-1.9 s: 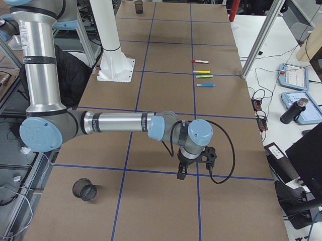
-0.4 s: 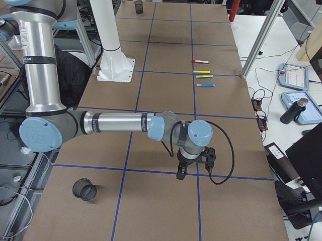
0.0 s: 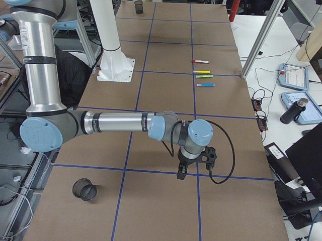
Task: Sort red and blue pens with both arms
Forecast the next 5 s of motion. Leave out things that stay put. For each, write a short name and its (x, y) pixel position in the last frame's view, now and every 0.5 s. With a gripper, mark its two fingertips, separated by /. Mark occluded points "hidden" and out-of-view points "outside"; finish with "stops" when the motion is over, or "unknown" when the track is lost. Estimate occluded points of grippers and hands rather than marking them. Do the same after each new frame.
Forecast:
robot's left gripper: outside/(178, 2) outside/(179, 2) outside/(183, 3) (190, 7)/(187, 11) (197, 17)/(194, 21) (202, 27)/(199, 32) (201, 37)/(198, 41) (201, 47)/(198, 52) (201, 52)/(199, 57) (199, 55)/(198, 60) (198, 57)/(197, 62)
robot's right gripper: (182, 157)/(179, 175) (185, 152)/(183, 170) (196, 136)/(198, 152) (202, 122)/(206, 136) (200, 128)/(205, 142) (201, 124)/(207, 137) (202, 110)/(209, 122) (200, 104)/(206, 115) (199, 101)/(204, 112) (199, 100)/(204, 111) (198, 97)/(202, 109)

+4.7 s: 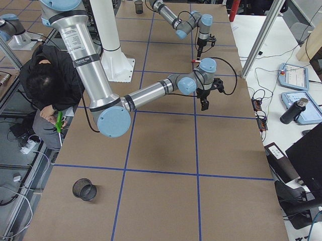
red-capped white pen: (200, 61) (200, 61) (200, 61) (201, 59) (203, 54) (203, 41) (202, 27) (200, 18) (198, 10) (196, 4) (193, 3)
robot's left gripper: (199, 55)/(197, 61) (198, 58)/(197, 63) (196, 60)/(195, 64) (196, 61)/(195, 64) (198, 60)/(198, 61) (198, 41)/(198, 42) (198, 27)/(199, 28) (195, 17)/(196, 18) (194, 8)/(195, 9) (191, 7)/(192, 8) (188, 7)/(189, 8)
robot's right gripper: (199, 99)/(203, 110) (198, 97)/(202, 108) (199, 94)/(202, 106) (199, 94)/(202, 105) (201, 93)/(204, 104) (207, 87)/(209, 98) (206, 81)/(209, 91) (206, 77)/(208, 86) (206, 78)/(207, 86) (203, 80)/(205, 87) (202, 81)/(203, 88)

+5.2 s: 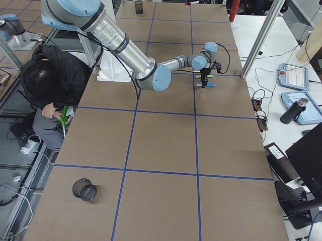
blue pen: (205, 85) (205, 85) (205, 85) (206, 84) (209, 82) (211, 81) (214, 84) (214, 87) (214, 92) (213, 98) (207, 101)
robot's left gripper: (187, 6)/(188, 7) (183, 4)/(184, 5) (181, 3)/(182, 4) (180, 3)/(180, 3) (175, 3)/(175, 4) (168, 2)/(169, 3) outside outside outside outside outside
robot's right gripper: (202, 82)/(203, 88) (201, 83)/(202, 88) (200, 83)/(201, 88) (200, 85)/(201, 87) (202, 84)/(202, 86) (206, 81)/(206, 83) (209, 85)/(209, 87) (209, 88)/(210, 89) (206, 88)/(207, 90) (207, 99)/(208, 100) (200, 103)/(202, 104)

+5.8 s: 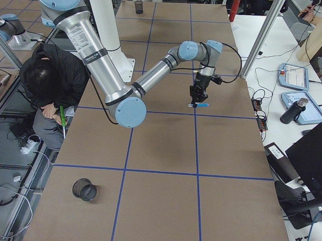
blue pen: (198, 105) (198, 105) (197, 105) (196, 108) (193, 112) (181, 127) (169, 142) (147, 156) (121, 170) (103, 173) (93, 173)
robot's left gripper: outside outside/(132, 0) (131, 0)/(132, 1) outside/(136, 2) outside/(143, 1) outside outside outside stops
robot's right gripper: (192, 106)/(194, 108) (192, 106)/(193, 107) (192, 105)/(193, 107) (192, 106)/(193, 107) (188, 111)/(189, 113) (178, 120)/(179, 121) (164, 140)/(166, 142) (141, 158)/(142, 161) (114, 169)/(114, 172) (95, 168)/(94, 172) (86, 165)/(84, 168)

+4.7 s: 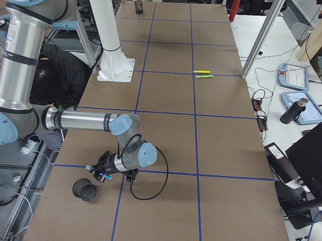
blue pen: (99, 173) (90, 173) (81, 174) (79, 176) (78, 179) (78, 182) (79, 185) (81, 188) stops
robot's right gripper: (93, 168)/(91, 171) (83, 164)/(81, 167) (77, 166)/(75, 170) (75, 169)/(73, 172) (71, 172)/(69, 175) (74, 174)/(67, 183) (89, 173)/(77, 190) (117, 170)/(108, 188) (150, 173)/(143, 190) (171, 169)/(169, 188) (181, 158)/(181, 177)

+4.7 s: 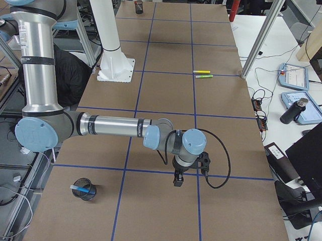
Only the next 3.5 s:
robot's left gripper: outside outside outside outside/(183, 3) stops
robot's right gripper: (176, 164)/(175, 182) (184, 157)/(183, 175) (189, 156)/(186, 174) (188, 157)/(186, 175) (190, 155)/(188, 173) (192, 150)/(189, 167) (190, 148)/(187, 165) (190, 148)/(187, 165)

